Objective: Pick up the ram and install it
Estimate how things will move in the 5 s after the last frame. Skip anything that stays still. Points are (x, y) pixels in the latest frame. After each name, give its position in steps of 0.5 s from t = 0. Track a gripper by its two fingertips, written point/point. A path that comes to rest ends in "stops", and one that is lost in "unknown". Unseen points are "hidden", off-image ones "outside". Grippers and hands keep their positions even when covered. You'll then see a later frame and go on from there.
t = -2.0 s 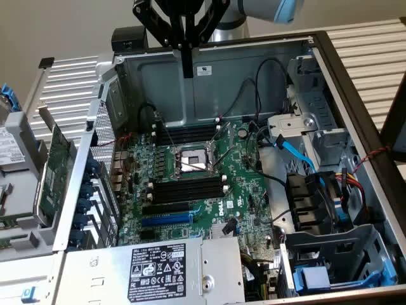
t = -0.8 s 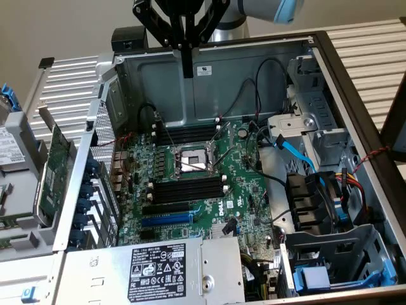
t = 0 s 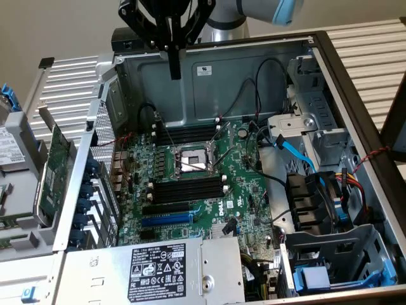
black robot gripper: (174, 79)/(179, 79) (159, 81)/(164, 80) (144, 83)/(149, 82) (130, 84)/(135, 84) (114, 86)/(119, 85) (99, 88)/(104, 87) (83, 90)/(89, 89) (68, 92)/(73, 91) (53, 94)/(58, 93) (37, 96)/(43, 95) (22, 98)/(27, 97)

